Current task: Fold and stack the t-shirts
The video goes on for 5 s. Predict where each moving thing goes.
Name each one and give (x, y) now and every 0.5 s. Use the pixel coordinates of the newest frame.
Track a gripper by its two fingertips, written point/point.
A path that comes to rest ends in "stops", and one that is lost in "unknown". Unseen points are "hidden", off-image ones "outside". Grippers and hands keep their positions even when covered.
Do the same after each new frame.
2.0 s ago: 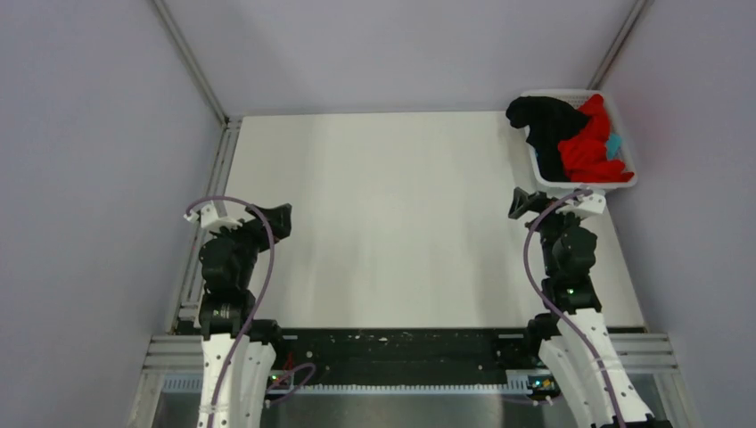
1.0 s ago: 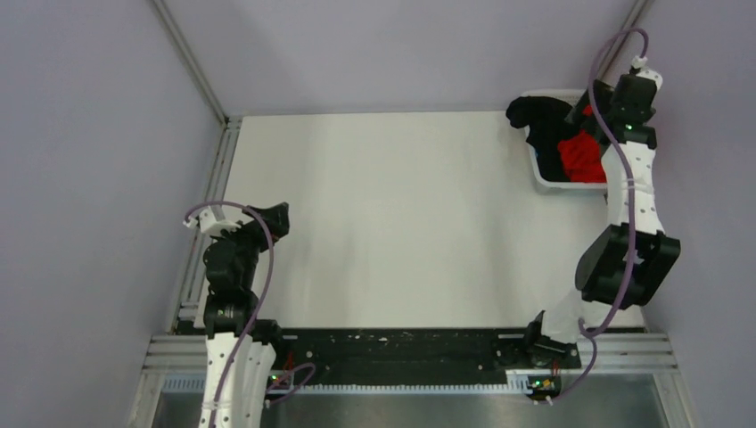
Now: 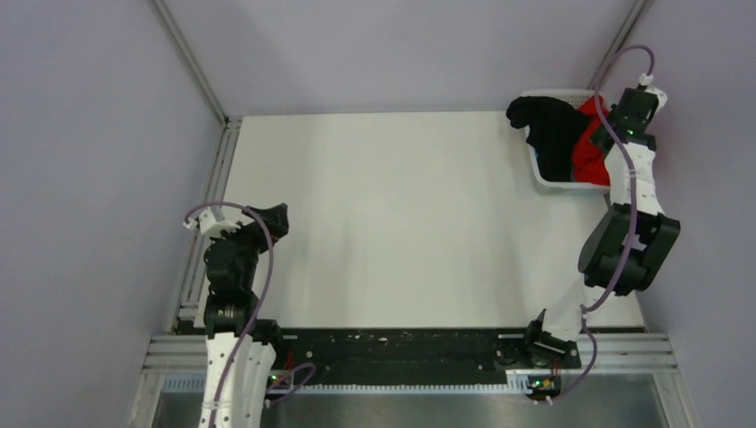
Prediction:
red t-shirt: (598, 142) (621, 118) (521, 97) (397, 227) (383, 252) (383, 252) (387, 250) (414, 239) (415, 239) (415, 238) (420, 211)
robot's left gripper: (260, 220)/(283, 204) (262, 220)/(285, 205) (264, 222)/(287, 207) (259, 233)/(281, 213) (290, 253)/(309, 232) (307, 288)/(329, 268) (302, 289)/(326, 268) (315, 280)/(342, 264) (339, 264)/(355, 257) (340, 243)/(340, 243) (313, 166)/(313, 166)
robot's right gripper: (602, 140)/(602, 140) (658, 65)/(658, 65) (503, 14)/(504, 14) (440, 155)/(465, 153) (472, 192)/(503, 195) (428, 208)/(456, 205) (444, 208)/(444, 208) (483, 204)/(483, 204) (481, 204)/(481, 204) (486, 199)/(486, 199) (512, 140)/(512, 140)

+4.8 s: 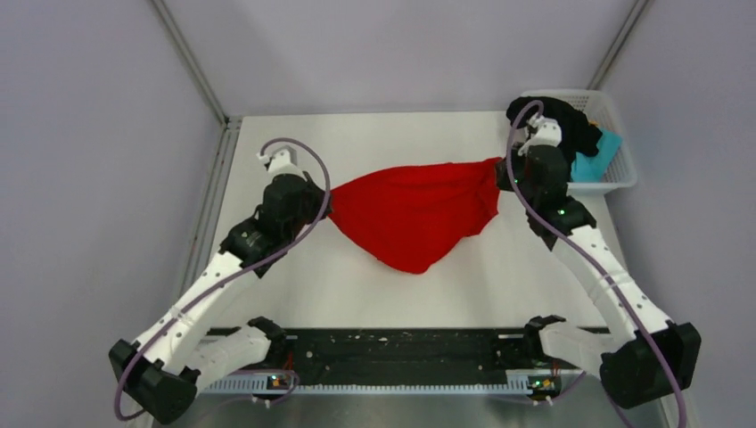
red t-shirt: (421, 210) (420, 212) (419, 214) (393, 227) (400, 237) stops
robot's left gripper: (329, 194)/(329, 194) (268, 144)/(268, 144) (213, 126)/(213, 126) (291, 136)/(301, 131) (291, 176)/(321, 163) (340, 221)/(367, 210) (335, 223)/(358, 207) (326, 217)/(350, 202) (344, 242)/(371, 231) (341, 242)/(367, 229) (332, 246)/(358, 233)
robot's right gripper: (498, 165)/(498, 165) (558, 104)/(558, 104) (622, 106)/(622, 106) (483, 134)/(486, 134) (447, 162)/(477, 164) (437, 197)/(464, 201) (465, 188)/(492, 199) (459, 184)/(488, 192) (458, 235)/(487, 243) (472, 242)/(500, 256) (494, 242)/(520, 262)

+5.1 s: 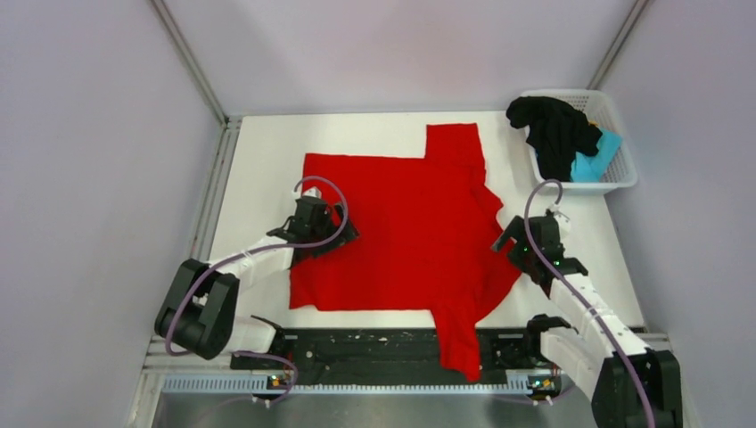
red t-shirt: (405, 236) (405, 236) (406, 234) (410, 223) (413, 208) stops
robot's left gripper: (331, 247)/(357, 234) (319, 229)/(346, 214) (314, 219)/(338, 202) (318, 202)/(340, 184) (315, 190)/(336, 171) (285, 251)/(311, 230) (292, 274)/(313, 255) (311, 255)/(313, 254) (304, 252)/(304, 252) (295, 259)/(295, 259) (297, 261)/(297, 261)
robot's right gripper: (497, 244)/(524, 263) (451, 208)/(480, 218) (464, 190)/(492, 200) (467, 160)/(494, 171) (464, 149)/(490, 158) (467, 191)/(497, 198) (482, 206)/(512, 213) (482, 207)/(512, 216) (476, 219)/(506, 228) (459, 269)/(489, 270) (471, 239)/(499, 252)

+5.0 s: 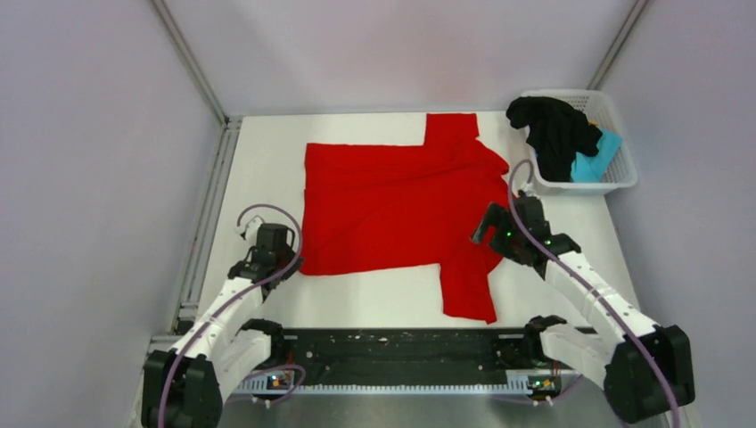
robot's right gripper: (473, 237)/(500, 250) (469, 230)/(491, 247) (493, 214)/(513, 233) (463, 244)/(489, 251) (462, 308)/(480, 306) (480, 285)/(480, 285) (435, 308)/(451, 304) (459, 253)/(491, 262) (497, 263)/(513, 272) (506, 260)/(506, 260) (525, 249)/(545, 257)

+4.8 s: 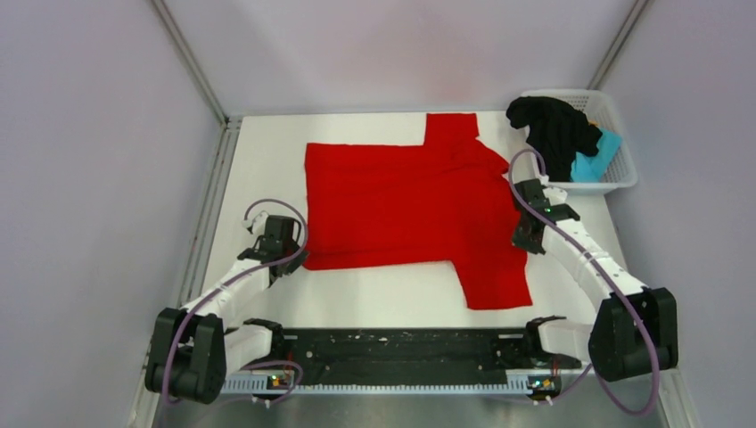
robot's left gripper: (301, 257)/(301, 257) (301, 258)/(301, 258) (302, 258)/(302, 258) (303, 258)/(303, 258) (303, 257)/(303, 257) (304, 258)/(304, 258) (304, 277)/(306, 275) (302, 287)/(312, 278) (312, 281)/(312, 281) (315, 271)/(315, 271) (311, 257)/(311, 257)
robot's right gripper: (527, 247)/(529, 248) (508, 236)/(541, 252) (485, 265)/(514, 283) (489, 285)/(510, 299) (499, 294)/(500, 295) (501, 283)/(501, 283) (511, 302)/(511, 302) (508, 298)/(508, 298) (505, 295)/(505, 295) (502, 282)/(502, 282) (502, 257)/(502, 257)

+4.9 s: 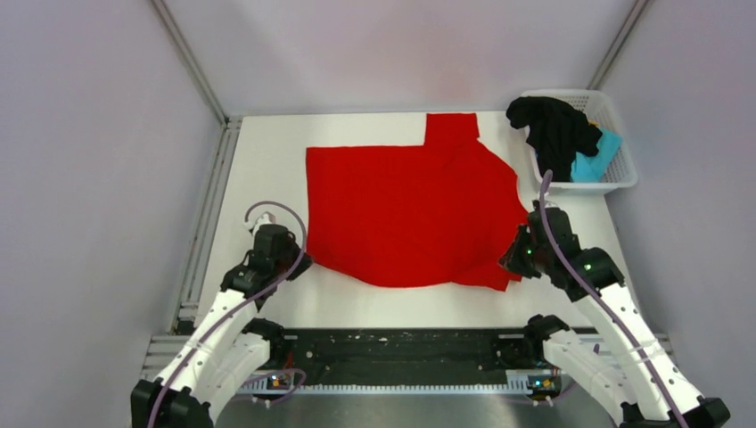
red t-shirt: (418, 213) (418, 210) (418, 207) (417, 200) (416, 195) (415, 192) (415, 192) (415, 192) (415, 192) (412, 189) (410, 188)
robot's left gripper: (312, 258)/(312, 258) (306, 264)/(306, 264) (306, 257)/(306, 257) (304, 238)/(304, 238) (303, 226)/(303, 226) (308, 220)/(308, 220) (291, 226)/(314, 205) (327, 222)/(350, 204) (332, 226)/(354, 209) stops
robot's right gripper: (501, 261)/(501, 261) (516, 243)/(516, 243) (508, 241)/(508, 241) (490, 212)/(490, 212) (493, 191)/(493, 191) (491, 170)/(491, 170) (464, 158)/(478, 160) (459, 192)/(488, 200) (447, 185)/(472, 193) (420, 150)/(440, 157) (435, 160)/(461, 163)

